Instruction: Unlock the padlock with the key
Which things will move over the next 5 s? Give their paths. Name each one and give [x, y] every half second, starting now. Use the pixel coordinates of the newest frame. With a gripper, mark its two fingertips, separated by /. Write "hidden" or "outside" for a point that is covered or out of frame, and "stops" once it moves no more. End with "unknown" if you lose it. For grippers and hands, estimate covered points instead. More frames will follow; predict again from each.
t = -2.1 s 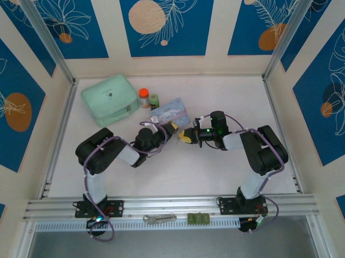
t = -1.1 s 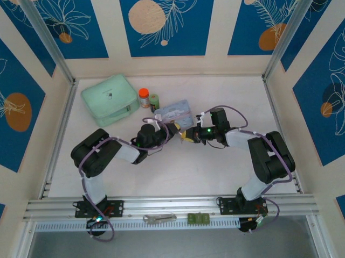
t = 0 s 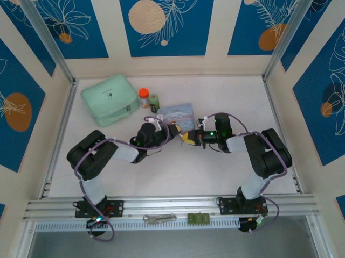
blue tin box: [176, 119] [175, 117] [174, 118] [175, 119] [174, 120] [172, 116] [170, 112] [171, 111] [177, 122] [180, 130] [179, 131]
small black padlock: [177, 128] [177, 128] [176, 128] [176, 130] [175, 130] [174, 127] [172, 124] [173, 124] [177, 132] [178, 142] [177, 147]
small keys on ring: [182, 138] [181, 137] [180, 137] [180, 138] [179, 138] [177, 135] [176, 132] [177, 132] [180, 141] [179, 152] [177, 157]
robot's left gripper: [179, 129]/[180, 129] [179, 127]/[180, 127] [177, 129]/[178, 129] [179, 131]/[179, 131] [178, 131]/[179, 131] [180, 129]/[180, 128] [175, 123]/[175, 122] [175, 124]/[175, 123] [181, 136]/[181, 136] [180, 142]/[180, 142] [173, 146]/[180, 144]
robot's right gripper: [184, 137]/[184, 137] [182, 137]/[182, 137] [181, 136]/[181, 137] [181, 136]/[181, 136] [180, 136]/[180, 136] [180, 134]/[180, 135] [176, 128]/[176, 128] [176, 126]/[175, 134] [187, 126]/[190, 135] [193, 134]/[199, 141] [191, 137]/[199, 142]

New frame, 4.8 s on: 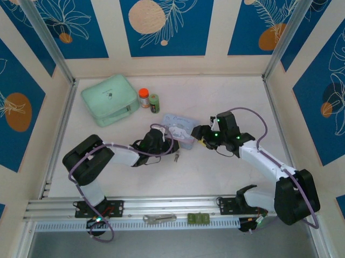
blue tin box: [180, 131] [177, 131] [179, 131] [180, 129] [180, 128] [180, 126] [180, 125] [178, 123] [173, 124] stops
small keys on ring: [177, 157] [178, 157] [178, 157] [177, 158] [177, 157] [178, 154] [179, 151] [178, 148] [169, 143] [166, 142] hidden
robot's left gripper: [176, 146]/[179, 145] [163, 145]/[171, 142] [136, 137]/[145, 130] [134, 140]/[143, 134] [136, 141]/[144, 134] [136, 140]/[144, 134] [136, 140]/[144, 133] [135, 139]/[144, 132] [136, 139]/[145, 132] [135, 140]/[144, 133] [126, 140]/[139, 131]
robot's right gripper: [192, 134]/[199, 140] [184, 141]/[193, 142] [167, 151]/[177, 146] [174, 151]/[181, 146] [175, 153]/[181, 148] [180, 145]/[181, 144] [178, 144]/[179, 143] [171, 139]/[172, 138] [160, 139]/[161, 138] [160, 135]/[161, 134] [181, 120]/[182, 119]

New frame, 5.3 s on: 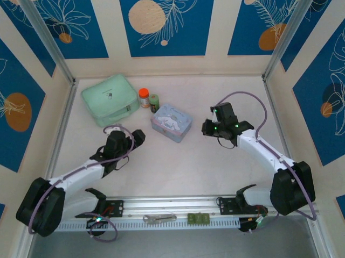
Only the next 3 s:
small keys on ring: [205, 135] [207, 151] [203, 154] stops
robot's left gripper: [127, 142]/[141, 133] [133, 138]/[146, 129] [130, 136]/[143, 127] [113, 124]/[129, 117] [102, 125]/[122, 123] [99, 127]/[119, 127] [101, 126]/[120, 127]
robot's right gripper: [205, 128]/[206, 128] [206, 145]/[208, 145] [203, 145]/[208, 147] [218, 123]/[230, 127] [228, 126]/[240, 128] [221, 120]/[239, 121] [222, 119]/[239, 120]

